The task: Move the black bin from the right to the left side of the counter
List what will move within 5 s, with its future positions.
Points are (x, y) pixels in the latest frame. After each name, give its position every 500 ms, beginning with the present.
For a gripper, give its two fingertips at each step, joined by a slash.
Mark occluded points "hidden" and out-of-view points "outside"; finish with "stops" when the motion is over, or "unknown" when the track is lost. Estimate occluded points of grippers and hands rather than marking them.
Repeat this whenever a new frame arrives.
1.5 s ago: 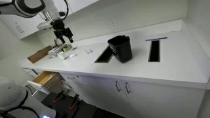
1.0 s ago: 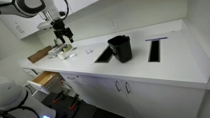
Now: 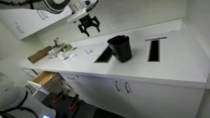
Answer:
black bin: (120, 49) (120, 48) (120, 48) (120, 48) (120, 48) (121, 48) (118, 47) (106, 46) (90, 45) (78, 45) (72, 47)
gripper: (99, 32)/(90, 36) (110, 33)/(100, 38) (110, 35)/(100, 40) (114, 41)/(105, 46) (114, 45)/(109, 48) (112, 46)/(111, 47) (110, 43)/(109, 44) (97, 46)/(96, 47) (80, 44)/(80, 45) (70, 45)/(69, 46) (68, 46)/(67, 47)

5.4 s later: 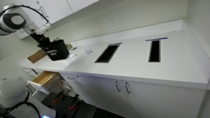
black bin: (57, 50) (46, 53) (43, 54) (42, 55) (45, 55) (45, 56) (45, 58) (47, 60) stops
gripper: (51, 49)/(51, 50) (41, 51)/(40, 51) (42, 52)/(42, 52) (39, 53)/(39, 53) (46, 52)/(46, 53) (44, 52)/(44, 53) (44, 55)/(44, 55) (46, 57)/(47, 57) (47, 56)/(48, 56) (42, 52)/(44, 52) (30, 43)/(33, 45)

